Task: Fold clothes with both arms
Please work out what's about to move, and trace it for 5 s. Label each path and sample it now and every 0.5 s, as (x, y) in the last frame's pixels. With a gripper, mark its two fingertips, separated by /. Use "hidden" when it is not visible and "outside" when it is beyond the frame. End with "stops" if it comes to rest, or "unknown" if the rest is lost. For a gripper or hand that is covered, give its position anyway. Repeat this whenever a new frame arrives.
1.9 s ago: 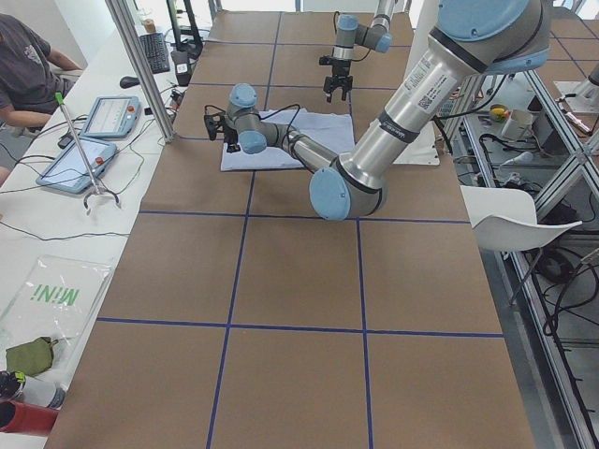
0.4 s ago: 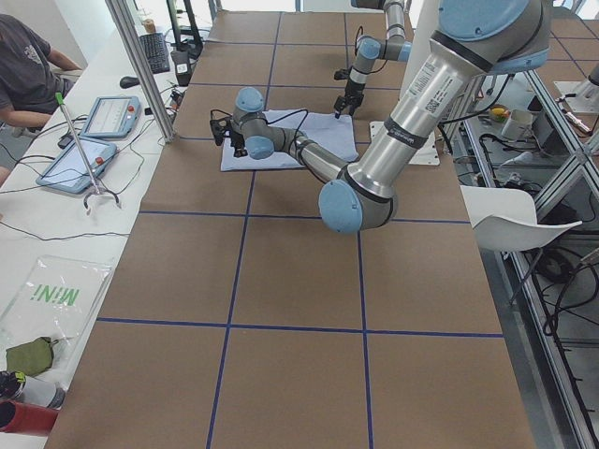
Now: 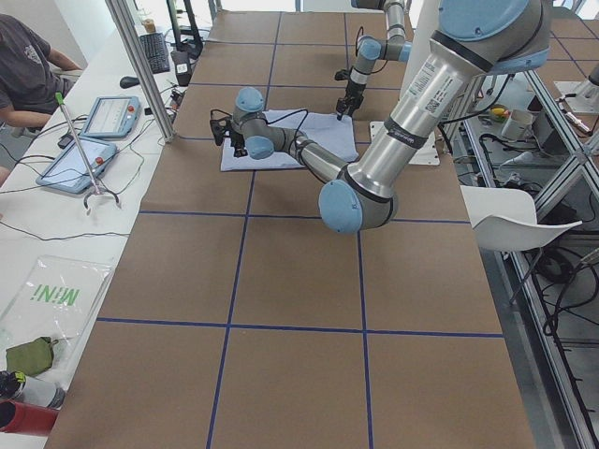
robot's left gripper: (236, 156)/(233, 147) (236, 156)/(233, 147) (253, 153)/(249, 144) (307, 146)/(302, 137) (343, 157)/(337, 150) (353, 162)/(347, 155) (357, 163)/(352, 156) (357, 162)/(353, 157) (354, 158)/(354, 158) (357, 138)/(357, 138) (343, 118)/(343, 118)
robot's right gripper: (338, 120)/(349, 117) (343, 120)/(343, 120) (343, 117)/(344, 117) (344, 115)/(344, 115) (344, 115)/(344, 115) (344, 115)/(344, 115) (344, 115)/(344, 115) (344, 114)/(344, 114) (344, 113)/(344, 113) (348, 104)/(349, 104) (335, 82)/(336, 82)

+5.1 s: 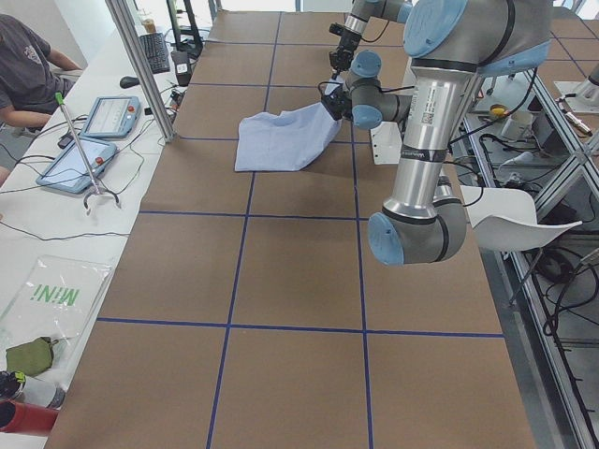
light blue shirt: (285, 138) (280, 139) (276, 140) (273, 140) (271, 140) (269, 139) stops
robot's left gripper: (339, 117)/(339, 117) (309, 118)/(309, 118) (306, 117)/(306, 117) (280, 127)/(280, 127) (261, 133)/(261, 133) (241, 143)/(241, 143) (226, 159)/(223, 154) (223, 166)/(215, 146) (220, 178)/(214, 157) (221, 190)/(215, 169) (223, 195)/(217, 173)
robot's right gripper: (332, 81)/(333, 81) (298, 78)/(299, 78) (297, 73)/(298, 73) (280, 82)/(281, 83) (266, 92)/(267, 92) (252, 103)/(253, 103) (238, 114)/(243, 114) (226, 104)/(243, 104) (240, 116)/(256, 114) (252, 118)/(265, 115) (254, 118)/(266, 115)

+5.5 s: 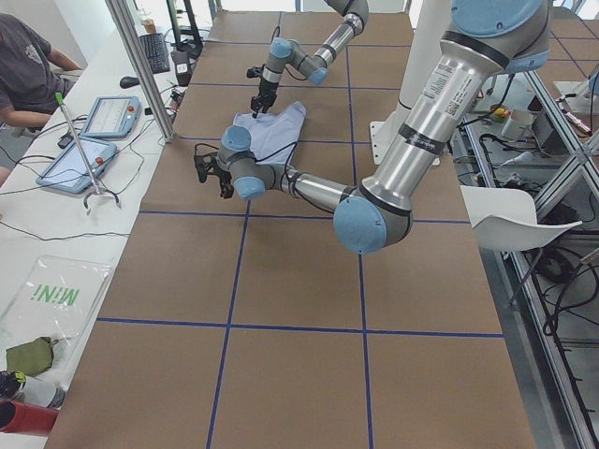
light blue shirt: (266, 139) (266, 138) (266, 138) (266, 138) (267, 137) (267, 137) (266, 136) (263, 135) (260, 134) (257, 134) (255, 134)
robot's right gripper: (254, 119)/(263, 116) (258, 115)/(258, 115) (259, 112)/(260, 112) (259, 115)/(262, 114) (258, 114)/(262, 113) (257, 113)/(260, 112) (258, 112)/(258, 112) (248, 105)/(248, 105) (238, 105)/(238, 105) (231, 110)/(231, 110) (226, 112)/(229, 111)

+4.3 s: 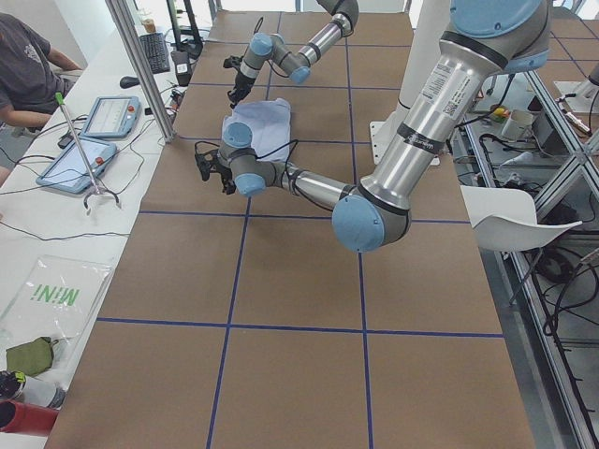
robot's left gripper: (225, 191)/(217, 170) (225, 191)/(217, 169) (225, 191)/(217, 169) (228, 192)/(223, 170) (230, 213)/(235, 191) (220, 254)/(235, 231) (223, 295)/(241, 269) (230, 306)/(245, 277) (237, 308)/(251, 278) (243, 312)/(256, 282) (241, 305)/(254, 275)
robot's right gripper: (233, 108)/(233, 108) (228, 112)/(229, 112) (219, 108)/(229, 104) (226, 92)/(238, 86) (246, 64)/(255, 58) (269, 43)/(274, 36) (290, 33)/(293, 27) (299, 29)/(300, 24) (304, 23)/(302, 17) (305, 14)/(303, 7) (302, 16)/(299, 8)

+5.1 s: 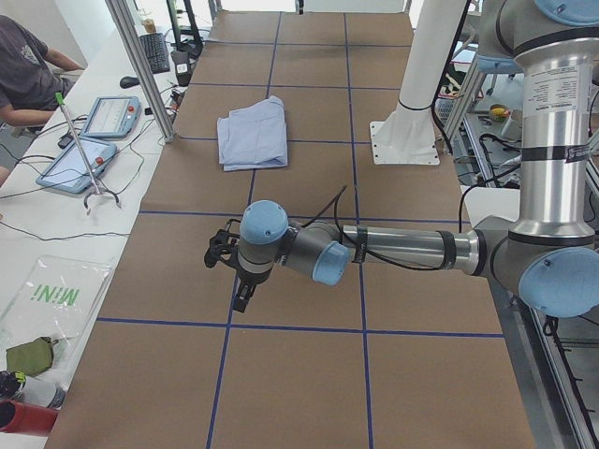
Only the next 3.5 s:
robot's left gripper: (242, 305)/(255, 275) (255, 312)/(267, 281) (262, 313)/(273, 282) (260, 310)/(272, 279) (256, 307)/(269, 276) (253, 303)/(266, 272) (253, 307)/(266, 276) (253, 310)/(265, 279)

